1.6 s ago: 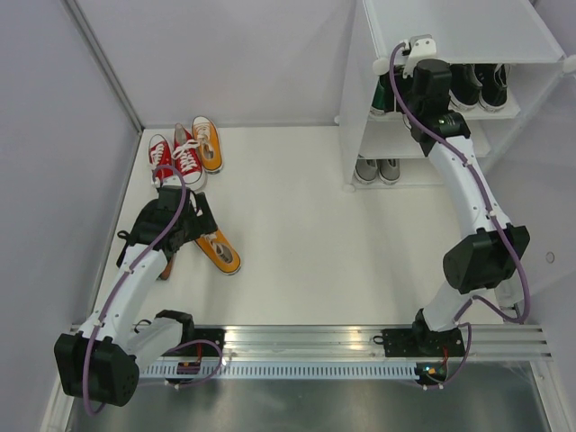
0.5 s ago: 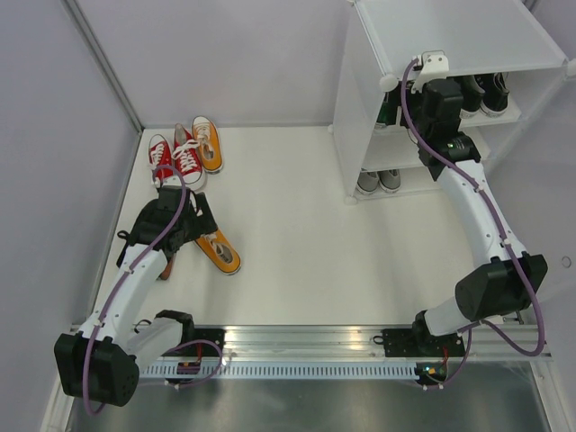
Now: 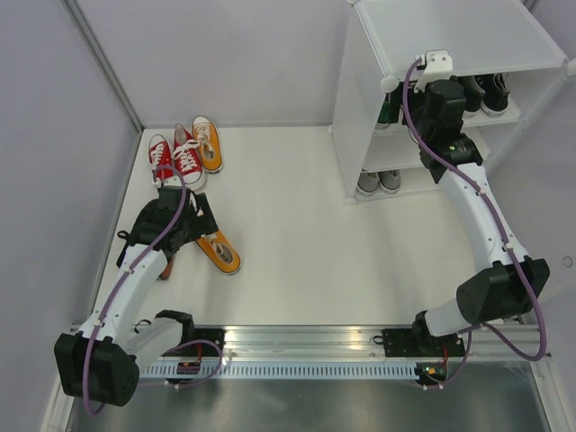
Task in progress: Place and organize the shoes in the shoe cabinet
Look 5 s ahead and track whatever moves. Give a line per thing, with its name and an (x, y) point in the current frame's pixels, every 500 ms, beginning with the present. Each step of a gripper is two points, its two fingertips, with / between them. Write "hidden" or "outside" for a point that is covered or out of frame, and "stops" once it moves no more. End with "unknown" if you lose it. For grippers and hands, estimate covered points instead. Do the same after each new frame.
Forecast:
robot's right gripper: (394, 101)/(427, 98) (402, 93)/(434, 87) (403, 94)/(436, 83) (410, 94)/(446, 83) (419, 106)/(458, 103) (409, 130)/(442, 133) (408, 129)/(433, 131) (407, 120)/(429, 122) (416, 118)/(438, 122) (411, 111)/(433, 112) (404, 110)/(425, 111)

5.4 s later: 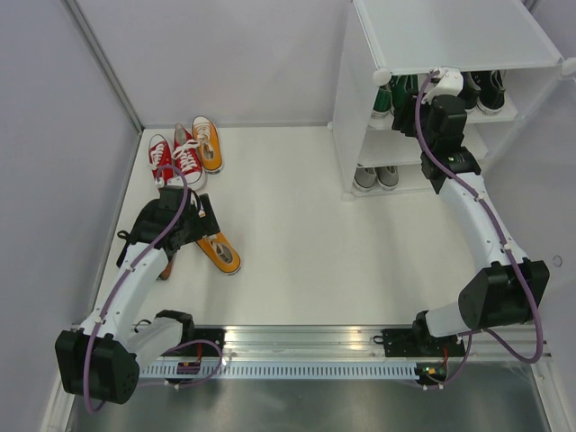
green sneaker: (405, 94) (406, 93) (409, 92) (410, 91) (407, 90) (407, 89) (406, 88) (406, 88) (405, 84) (402, 77) (404, 78)
robot's right gripper: (396, 109)/(416, 112) (400, 109)/(420, 110) (404, 107)/(423, 109) (411, 107)/(428, 109) (403, 104)/(416, 105) (400, 109)/(423, 111) (404, 120)/(432, 120) (356, 147)/(372, 145) (358, 133)/(358, 133) (350, 123)/(351, 123) (340, 126)/(369, 126)

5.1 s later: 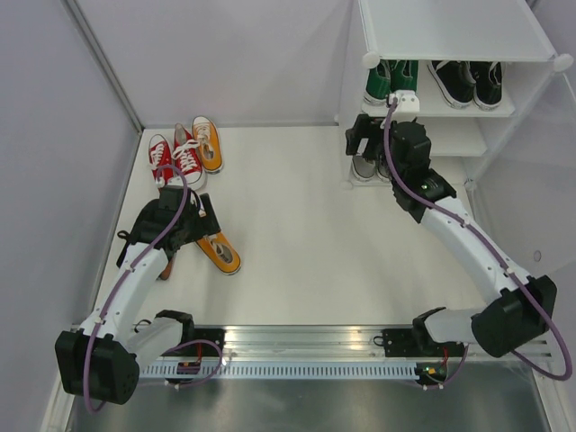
orange sneaker: (213, 242) (213, 242) (213, 242) (233, 239) (314, 232) (342, 238) (342, 238) (342, 238) (343, 237) (374, 219) (405, 193)
robot's left gripper: (186, 235)/(216, 225) (187, 250)/(214, 237) (200, 267)/(217, 256) (228, 259)/(228, 259) (312, 247)/(312, 247) (317, 247)/(340, 248) (240, 221)/(264, 213) (189, 234)/(218, 222) (178, 234)/(209, 224) stops
robot's right gripper: (348, 131)/(379, 131) (362, 194)/(392, 193) (358, 211)/(386, 208) (357, 213)/(384, 209) (362, 215)/(390, 212) (360, 229)/(386, 228) (335, 253)/(354, 251) (320, 252)/(337, 250) (325, 257)/(327, 257) (373, 236)/(373, 236) (404, 199)/(404, 199)

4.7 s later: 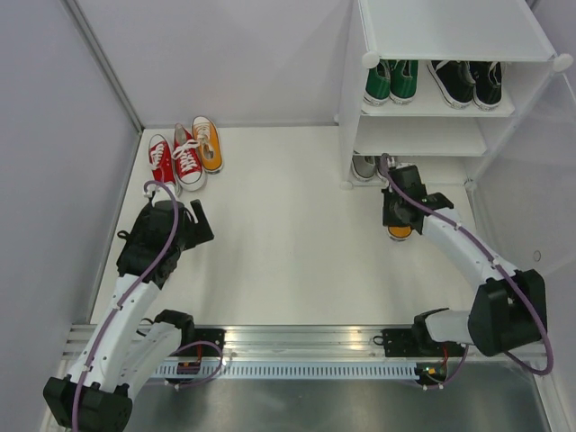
orange sneaker: (400, 203) (410, 183) (415, 176) (416, 176) (416, 177) (416, 179) (419, 178) (420, 170) (418, 160) stops
robot's right gripper: (389, 220)/(389, 220) (407, 192)/(408, 191) (402, 180)/(426, 183) (416, 206)/(433, 226) (419, 185)/(426, 208) (418, 192)/(421, 214) (417, 204)/(417, 209) (423, 199)/(424, 204) (429, 172)/(433, 183) (425, 172)/(428, 187) (421, 174)/(440, 192)

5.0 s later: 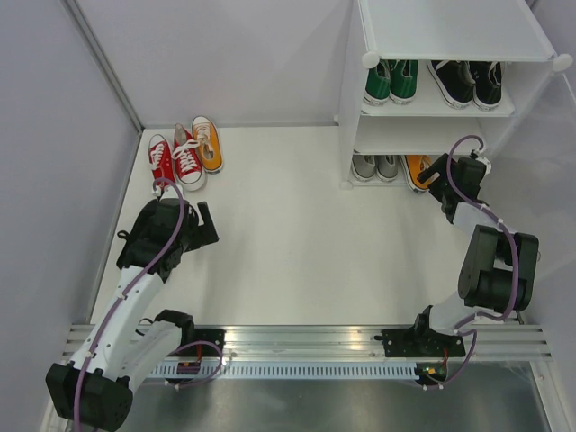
orange sneaker: (415, 162) (414, 162) (415, 161) (415, 161) (416, 161) (419, 160) (419, 161) (419, 160) (418, 154) (415, 149) (415, 149)
robot's right gripper: (421, 175)/(440, 192) (414, 176)/(433, 186) (409, 178)/(427, 185) (413, 178)/(427, 184) (413, 177)/(428, 182) (413, 175)/(434, 184) (428, 175)/(444, 192) (432, 187)/(436, 201) (429, 177)/(430, 183) (425, 173)/(427, 181) (434, 171)/(453, 191)

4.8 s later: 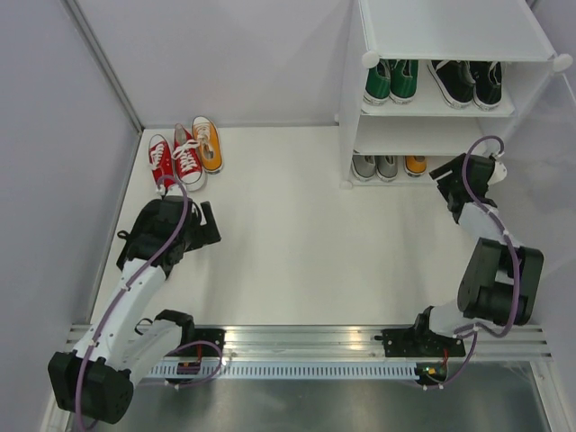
orange sneaker: (208, 145) (208, 145) (209, 145) (210, 145) (225, 154) (310, 207) (337, 233) (338, 234) (338, 234) (343, 235) (386, 233)
robot's left gripper: (185, 239)/(215, 231) (199, 189)/(226, 178) (204, 156)/(216, 150) (199, 158)/(206, 155) (211, 161)/(211, 161) (303, 221)/(303, 221) (323, 255)/(349, 254) (249, 229)/(274, 220) (191, 229)/(214, 217) stops
robot's right gripper: (434, 172)/(447, 191) (418, 170)/(442, 184) (378, 186)/(402, 190) (375, 192)/(399, 195) (375, 194)/(399, 197) (374, 201)/(398, 203) (365, 219)/(390, 221) (343, 247)/(361, 244) (332, 261)/(344, 257) (339, 261)/(339, 261) (373, 247)/(373, 247)

